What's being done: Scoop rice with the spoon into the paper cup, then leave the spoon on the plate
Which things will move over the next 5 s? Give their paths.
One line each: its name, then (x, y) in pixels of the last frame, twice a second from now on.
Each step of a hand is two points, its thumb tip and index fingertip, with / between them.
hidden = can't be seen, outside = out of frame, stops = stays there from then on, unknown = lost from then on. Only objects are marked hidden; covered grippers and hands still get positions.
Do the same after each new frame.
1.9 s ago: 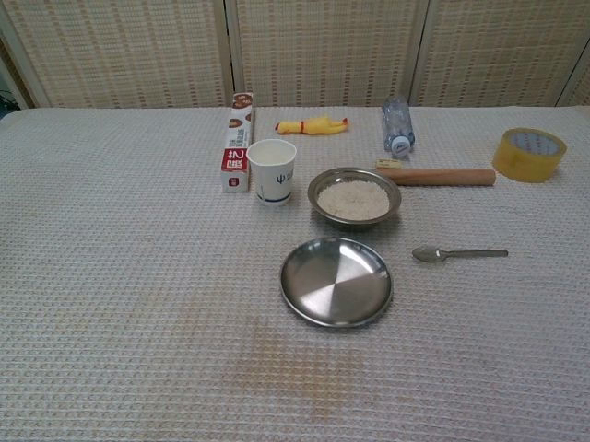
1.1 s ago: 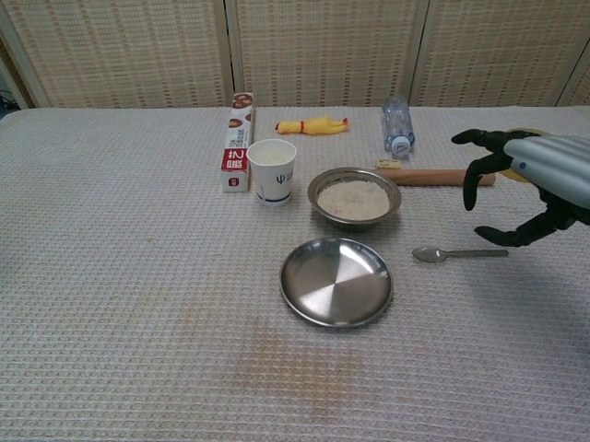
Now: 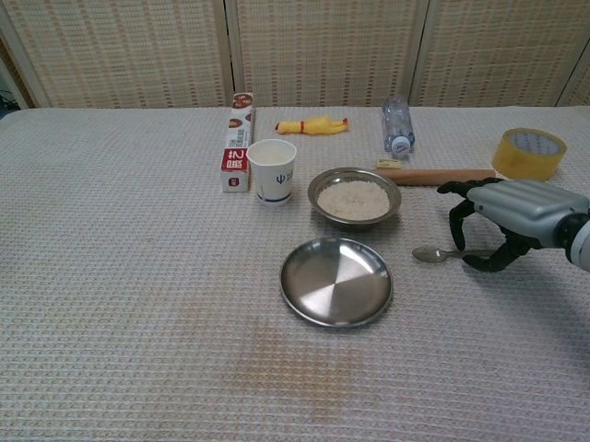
translucent plastic spoon: (456, 253) (456, 253) (457, 255) (459, 252) (460, 243) (460, 241) (462, 199) (444, 155) (382, 146) (371, 178) (372, 191)
five-fingered robot hand: (465, 259)/(461, 248) (463, 258)/(459, 248) (463, 261)/(460, 250) (466, 258)/(463, 247) (466, 249)/(464, 238) (466, 247)/(464, 236) (467, 205)/(466, 194) (450, 161)/(448, 149) (394, 148)/(388, 138) (384, 177)/(376, 168) (382, 192)/(375, 182)

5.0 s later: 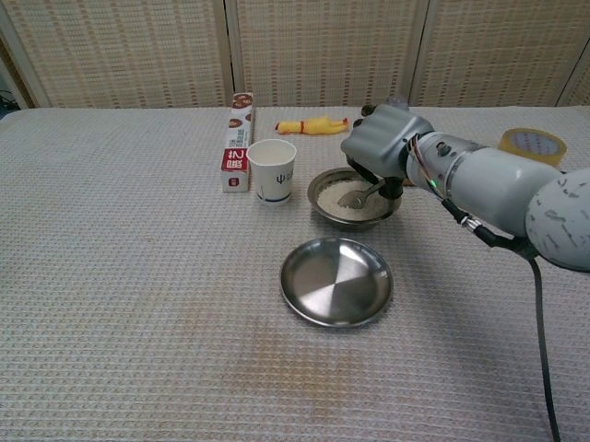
translucent plastic spoon: (372, 191) (372, 193) (385, 196) (390, 183) (372, 155) (332, 131) (312, 125) (302, 124) (291, 114) (288, 105) (305, 114)
five-fingered robot hand: (382, 192)/(375, 182) (377, 197)/(372, 188) (390, 201)/(388, 192) (395, 186)/(393, 178) (376, 158)/(375, 150) (336, 136)/(336, 127) (318, 130)/(316, 120) (314, 127)/(308, 117) (302, 117)/(293, 107) (298, 108)/(287, 99) (312, 120)/(307, 109)

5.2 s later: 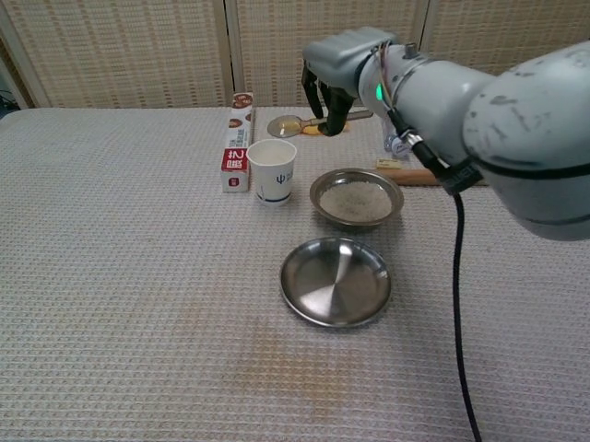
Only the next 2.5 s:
translucent plastic spoon: (315, 122) (330, 191) (320, 251) (326, 273) (329, 282) (329, 282)
five-fingered robot hand: (322, 128)/(320, 117) (340, 198)/(336, 185) (331, 256)/(326, 243) (343, 268)/(319, 241) (357, 264)/(306, 214) outside

